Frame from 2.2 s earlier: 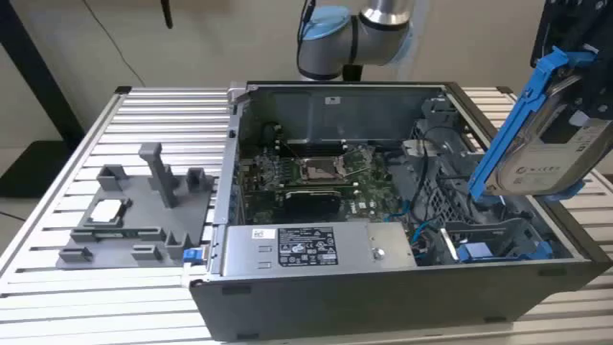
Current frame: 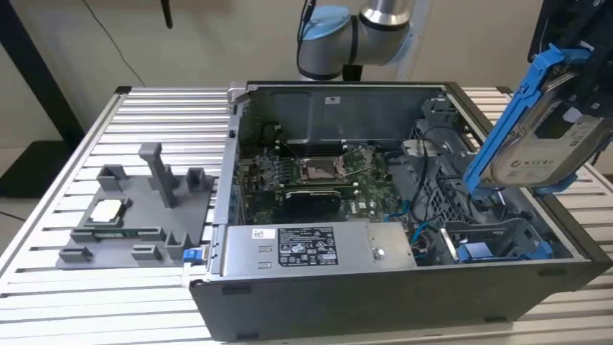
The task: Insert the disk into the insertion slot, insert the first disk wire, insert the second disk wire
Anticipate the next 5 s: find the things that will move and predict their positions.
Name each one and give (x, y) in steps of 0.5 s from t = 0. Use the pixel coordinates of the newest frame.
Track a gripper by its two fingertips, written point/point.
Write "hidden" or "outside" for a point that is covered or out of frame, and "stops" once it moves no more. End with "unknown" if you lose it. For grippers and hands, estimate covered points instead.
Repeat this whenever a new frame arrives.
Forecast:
hard disk in blue caddy: (550, 125) (549, 123) (548, 122) (547, 120) (546, 119) (546, 122) (546, 126) (547, 132) (549, 138) (547, 142) (546, 147)
gripper: (530, 119)/(545, 134) (529, 117)/(543, 133) (528, 116)/(542, 131) (527, 114)/(540, 130) (526, 114)/(540, 130) (525, 117)/(538, 133) (526, 122)/(539, 138) (528, 128)/(542, 144) (527, 136)/(541, 151) (525, 142)/(540, 157) (526, 144)/(541, 160)

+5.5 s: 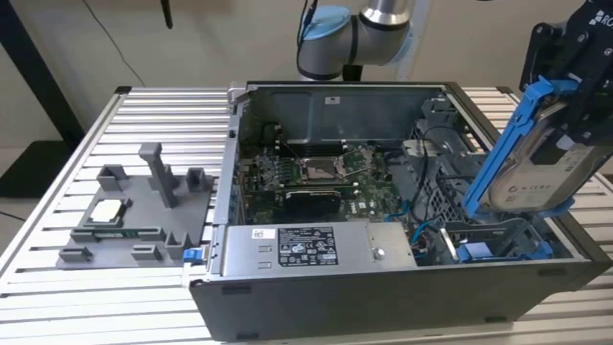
hard disk in blue caddy: (545, 151) (539, 158) (535, 164) (531, 168) (528, 171) (523, 175) (523, 180) (523, 185) (520, 188) (519, 191) (518, 195)
gripper: (525, 146)/(540, 161) (521, 151)/(536, 167) (518, 156)/(532, 172) (514, 159)/(527, 174) (510, 161)/(523, 177) (507, 165)/(520, 181) (508, 171)/(521, 187) (506, 177)/(519, 193) (504, 179)/(516, 195) (504, 180)/(515, 197) (502, 185)/(513, 201)

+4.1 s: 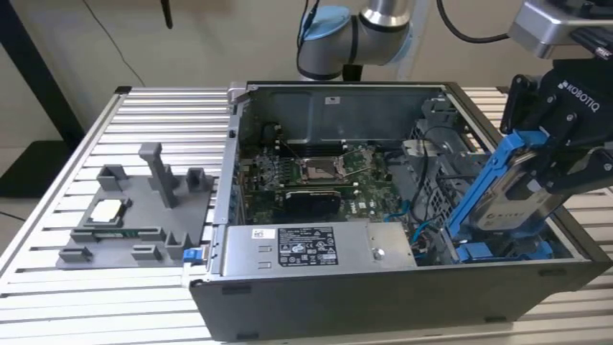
hard disk in blue caddy: (520, 189) (519, 192) (517, 196) (514, 200) (512, 203) (511, 206) (494, 231) (487, 241) stops
gripper: (504, 179)/(516, 196) (503, 181)/(515, 197) (501, 186)/(512, 202) (497, 191)/(508, 208) (494, 196)/(504, 212) (493, 198)/(503, 215) (492, 198)/(502, 215) (491, 192)/(505, 214) (495, 187)/(509, 209) stops

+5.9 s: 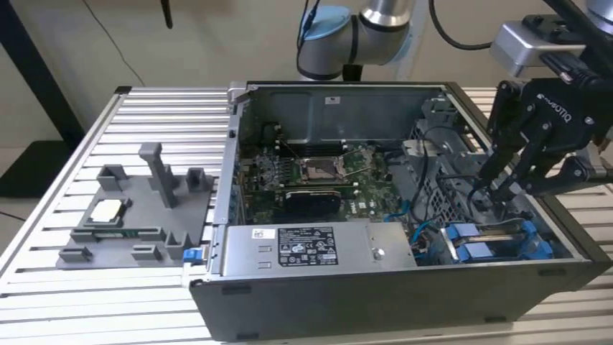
gripper: (488, 177)/(501, 198) (482, 172)/(494, 193) (481, 172)/(494, 192) (477, 168)/(489, 188) (479, 167)/(491, 187) (480, 169)/(493, 188) (478, 170)/(491, 189) (477, 171)/(489, 190) (481, 176)/(487, 186) stops

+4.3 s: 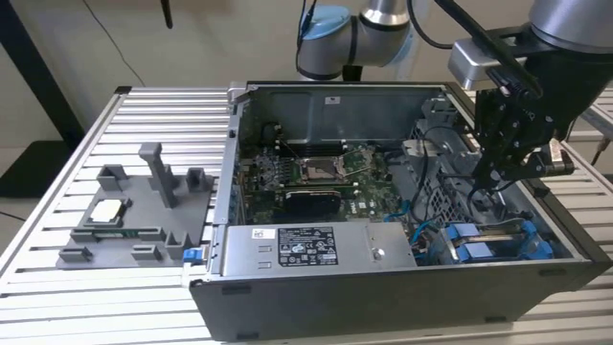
gripper: (482, 177)/(486, 185) (482, 178)/(485, 184) (483, 179)/(487, 185) (486, 180)/(490, 186) (488, 182)/(492, 188) (490, 184)/(493, 190) (491, 187)/(495, 192) (493, 189)/(496, 195) (494, 193)/(498, 198) (496, 195)/(500, 201) (496, 197)/(500, 203)

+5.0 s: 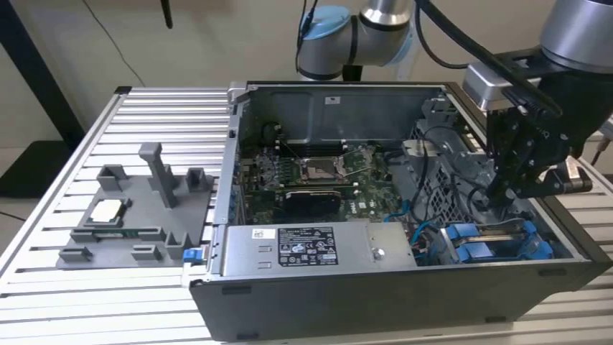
black disk wire: (469, 181) (470, 181) (470, 181) (471, 181) (471, 182) (472, 182) (473, 182) (475, 182) (477, 181) (480, 179) (484, 177)
gripper: (496, 197)/(500, 203) (498, 198)/(502, 204) (499, 199)/(503, 205) (500, 200)/(504, 205) (500, 201)/(504, 207) (501, 202)/(505, 208) (501, 204)/(505, 209) (503, 205)/(507, 211) (506, 207)/(511, 213) (512, 208)/(516, 214) (514, 209)/(519, 215)

